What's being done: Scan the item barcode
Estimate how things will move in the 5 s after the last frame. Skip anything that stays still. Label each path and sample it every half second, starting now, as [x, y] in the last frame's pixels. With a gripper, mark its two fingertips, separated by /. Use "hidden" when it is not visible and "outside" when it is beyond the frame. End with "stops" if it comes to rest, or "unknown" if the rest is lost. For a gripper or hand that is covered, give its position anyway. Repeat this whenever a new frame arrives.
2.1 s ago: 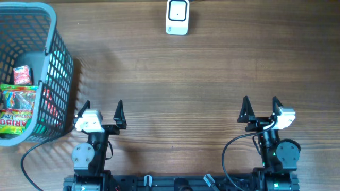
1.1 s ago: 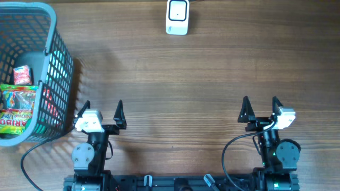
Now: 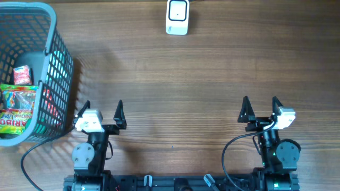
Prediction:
robot's left gripper: [91, 101]/[119, 102] [91, 101]/[119, 102] [93, 100]/[121, 102] [96, 101]/[124, 103] [93, 74]/[122, 77] [90, 68]/[120, 68] [92, 67]/[121, 64] [61, 62]/[91, 49] [19, 71]/[39, 45] [15, 95]/[26, 66] [12, 101]/[23, 74]

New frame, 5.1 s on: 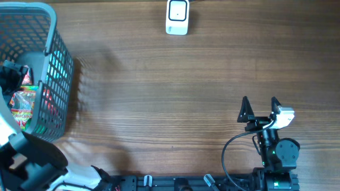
green Haribo bag: [17, 109] [17, 109] [17, 108] [11, 97] [9, 66] [93, 55] [150, 70] [155, 77] stops
robot's left gripper: [11, 100]/[23, 74] [12, 108]/[32, 88] [20, 108]/[36, 93] [29, 98]/[29, 98] outside [130, 42]/[130, 42] [160, 69]/[160, 69] [147, 67]/[170, 63] [94, 33]/[120, 21] [2, 57]/[25, 30] [19, 90]/[32, 61]

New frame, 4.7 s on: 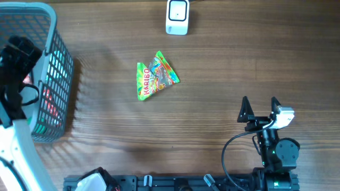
small pink packet: [22, 75] hidden hidden hidden hidden hidden [188, 57] [197, 92] stops
robot's left gripper: [8, 69]/[28, 42] outside/[9, 54] [13, 81]/[33, 65] [26, 78]/[31, 73] outside/[2, 56] [106, 25]/[111, 24] [196, 66]/[200, 67] [187, 89]/[210, 94] [76, 34]/[107, 22] [3, 100]/[10, 68] outside/[14, 62]

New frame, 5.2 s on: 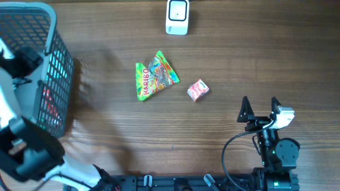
teal wipes packet: [55, 66] [54, 69] [36, 72] [110, 38] [175, 109] [159, 106] stops
red snack bar: [50, 103] [50, 103] [50, 103] hidden [50, 103] [50, 103] [50, 103] [50, 103] [50, 103] [54, 104] [56, 109]
robot's left gripper: [22, 74]/[42, 57] [46, 69]/[65, 62] [35, 66]/[36, 65] [124, 44]/[125, 44] [179, 100]/[192, 103] [135, 21]/[171, 25] outside [24, 110]/outside [47, 118]/[24, 108] [55, 131]/[34, 123] [53, 133]/[45, 130]

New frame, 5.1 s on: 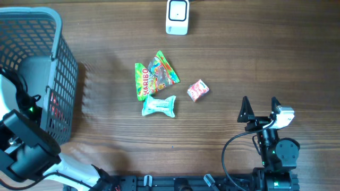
small pink packet: [198, 90] [198, 90] [198, 90] [198, 90] [198, 90] [198, 90] [198, 91] [198, 92] [188, 93] [176, 95] [176, 95]
green-lidded jar: hidden [32, 102] [31, 102] [31, 101] [46, 78] [65, 48] [76, 31] hidden hidden [197, 85] [197, 85]
robot's left gripper: [52, 131]/[44, 128] [31, 105]/[20, 88] [21, 104]/[29, 79] [23, 106]/[35, 83] [27, 102]/[34, 90] outside [152, 32]/[166, 25] [217, 71]/[231, 70] [195, 85]/[212, 85] [194, 56]/[223, 60] [15, 60]/[42, 31]

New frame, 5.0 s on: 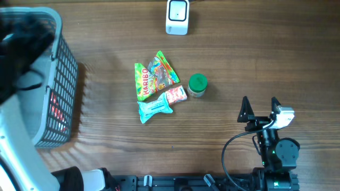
red snack bar: [57, 112] [58, 112] [58, 112] hidden [45, 99] [55, 102] [61, 103] [61, 103] [61, 103] [57, 103] [48, 104]
robot's left gripper: [15, 60]/[42, 31] [25, 96]/[42, 70] [40, 116]/[56, 93] [56, 120]/[68, 105] [50, 110]/[50, 110] outside [17, 99]/[35, 78] [30, 112]/[52, 94] [35, 111]/[61, 101] [39, 112]/[61, 100] [38, 127]/[51, 104]

